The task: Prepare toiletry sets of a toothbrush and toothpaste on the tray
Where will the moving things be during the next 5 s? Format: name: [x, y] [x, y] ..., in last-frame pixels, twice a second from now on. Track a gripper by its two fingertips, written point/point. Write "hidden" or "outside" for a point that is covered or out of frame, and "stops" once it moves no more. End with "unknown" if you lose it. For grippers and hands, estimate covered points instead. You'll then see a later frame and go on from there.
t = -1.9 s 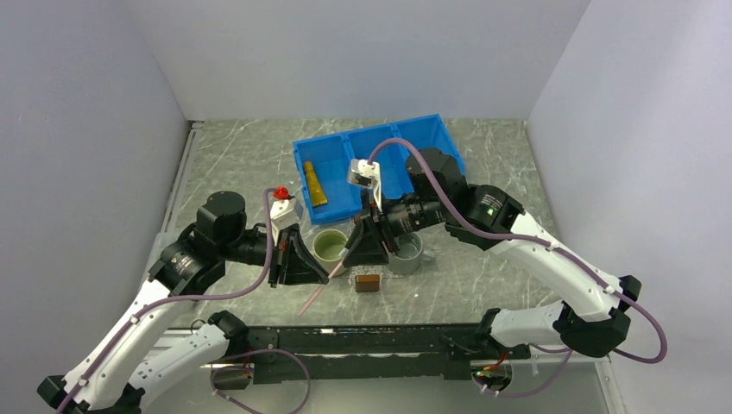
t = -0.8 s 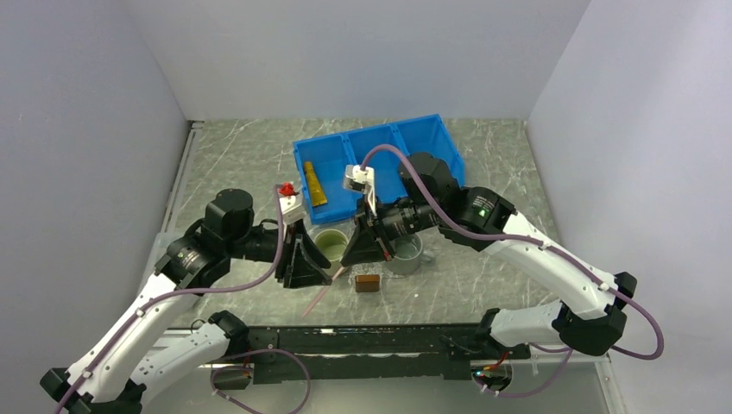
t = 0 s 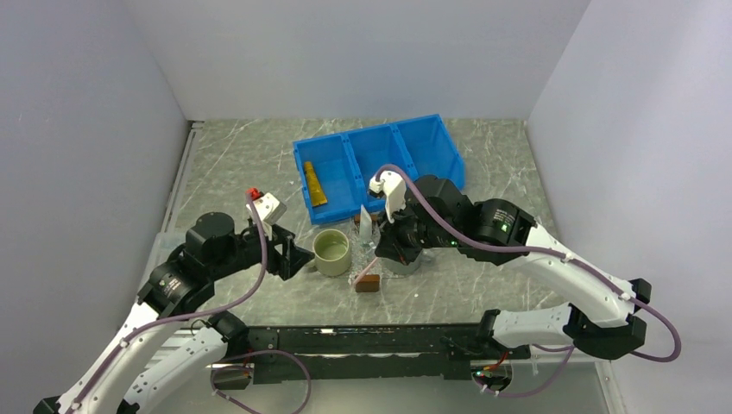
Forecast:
pink toothbrush: [368, 268] [384, 269] [373, 266] hidden hidden hidden hidden hidden hidden hidden hidden
robot's left gripper: [295, 235]/[314, 253] [285, 232]/[307, 249] [283, 231]/[305, 247] stops
robot's right gripper: [378, 250]/[379, 249] [394, 255]/[395, 254] [379, 252]/[380, 252] [363, 255]/[363, 254] [359, 253]/[360, 252] [365, 253]/[365, 252] [368, 253]/[369, 252] [366, 253]/[367, 252] [365, 252]/[366, 251] [364, 253]/[365, 252] [357, 255]/[360, 253]

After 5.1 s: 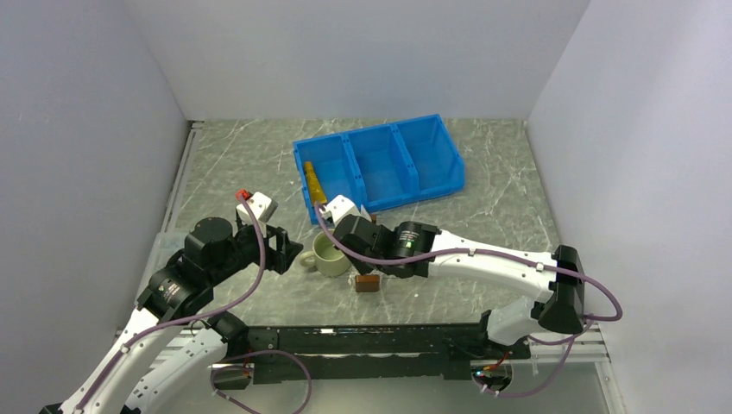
robot's left gripper: [278, 230]/[302, 245] [278, 230]/[302, 245] [278, 230]/[302, 245] [277, 230]/[301, 245] [277, 230]/[301, 245] [277, 230]/[301, 245] [272, 228]/[300, 243] [260, 224]/[293, 237] [256, 223]/[290, 234] [251, 222]/[286, 232] [243, 221]/[279, 228]
robot's right gripper: [355, 256]/[359, 253] [355, 264]/[360, 259] [351, 266]/[358, 258] [348, 267]/[358, 257] [346, 266]/[357, 254] [345, 252]/[359, 240] [357, 233]/[382, 216] [394, 206]/[427, 196] [408, 204]/[445, 200] [440, 200]/[475, 207] [448, 198]/[483, 209]

